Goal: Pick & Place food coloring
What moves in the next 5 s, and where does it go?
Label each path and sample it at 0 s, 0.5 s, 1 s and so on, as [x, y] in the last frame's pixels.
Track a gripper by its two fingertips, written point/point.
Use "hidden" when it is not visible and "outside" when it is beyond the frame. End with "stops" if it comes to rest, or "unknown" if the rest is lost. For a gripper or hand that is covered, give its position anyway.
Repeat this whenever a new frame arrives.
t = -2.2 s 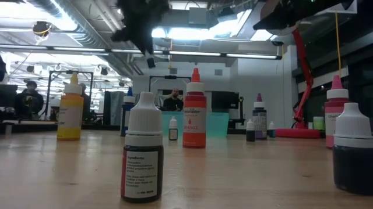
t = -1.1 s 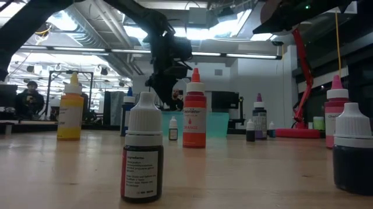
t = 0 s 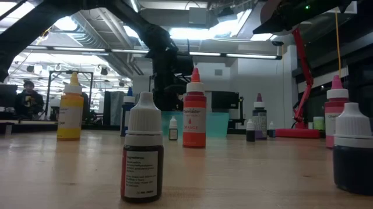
small dark dropper bottle: [173, 129] [173, 129] [173, 129] [173, 129] [173, 129] [173, 129] [173, 129] [173, 129] [173, 126] [173, 109] [173, 93]
robot's left gripper: [166, 122]/[167, 122] [167, 119]/[170, 119] [173, 81]/[175, 79] [183, 94]/[182, 93] [179, 104]/[178, 102] [180, 115]/[177, 114] [171, 126]/[167, 126] [173, 130]/[170, 130] [173, 130]/[172, 130] [180, 108]/[180, 107] [180, 68]/[181, 67]
robot's right gripper: [253, 33]/[253, 33] [253, 33]/[253, 33] [253, 34]/[253, 34] [254, 37]/[254, 37] [256, 42]/[256, 42] [258, 44]/[258, 44] [258, 44]/[258, 44] [258, 44]/[258, 44] [257, 45]/[257, 45] stops

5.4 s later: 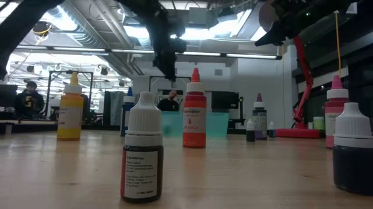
small dark dropper bottle: [173, 80] [174, 107] [174, 123] [174, 126] hidden hidden hidden hidden hidden hidden hidden
robot's left gripper: [172, 82]/[173, 81] [176, 108]/[176, 107] [174, 123]/[174, 123] [174, 123]/[174, 123] [173, 123]/[173, 123] [171, 122]/[172, 123] [174, 96]/[174, 95] [185, 20]/[186, 13] outside outside outside

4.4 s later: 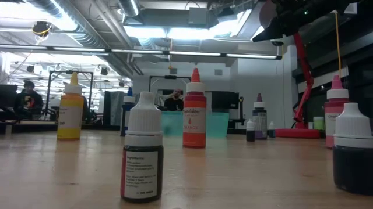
small dark dropper bottle: hidden hidden hidden hidden hidden hidden hidden hidden hidden [111, 19] [153, 46]
robot's left gripper: outside outside outside outside outside outside outside outside outside [131, 17]/[137, 10] [153, 50]/[157, 47]
robot's right gripper: [252, 41]/[252, 41] [253, 42]/[253, 42] [255, 55]/[255, 55] [253, 52]/[253, 52] stops

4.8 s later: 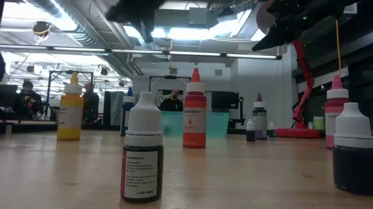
small dark dropper bottle: [146, 33] [162, 65] [172, 93] [174, 113] [174, 123] [174, 126] hidden hidden hidden hidden hidden
robot's left gripper: [145, 38]/[150, 34] [164, 68]/[167, 66] [167, 99]/[169, 98] [175, 114]/[176, 114] [173, 127]/[174, 127] [174, 127]/[175, 128] [170, 121]/[173, 121] [163, 78]/[165, 77] [134, 61]/[138, 59] [80, 67]/[84, 61] [63, 83]/[63, 75]

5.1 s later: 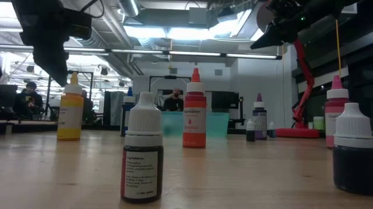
yellow food coloring bottle: [71, 110] [72, 110] [74, 109] [91, 100] [146, 58] [185, 68] [203, 89] [210, 110] [210, 118] stops
robot's left gripper: [66, 86]/[66, 77] [75, 104]/[71, 100] [75, 112]/[72, 109] [92, 104]/[92, 100] [149, 55]/[152, 51] [186, 68]/[189, 67] [209, 104]/[211, 103] [208, 112]/[212, 112] [207, 120]/[210, 120] [207, 116]/[213, 115] [196, 90]/[200, 87]
robot's right gripper: [250, 49]/[250, 49] [250, 49]/[250, 49] [250, 49]/[250, 49] [250, 49]/[250, 49] [250, 49]/[250, 49] [248, 55]/[248, 55] [245, 55]/[245, 55] stops

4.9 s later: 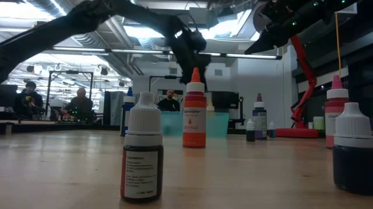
blue food coloring bottle: [128, 114] [128, 114] [128, 114] [128, 114] [128, 114] [128, 114] [142, 99] [170, 70] [197, 69] [214, 105] [214, 118]
robot's left gripper: [202, 95]/[206, 92] [168, 68]/[170, 62] [131, 72]/[134, 65] [117, 100]/[117, 92] [127, 109]/[129, 103] [131, 116]/[134, 110] [135, 112]/[137, 108] [174, 53]/[176, 49] [203, 70]/[205, 67] [215, 105]/[218, 103] [212, 115]/[216, 113]

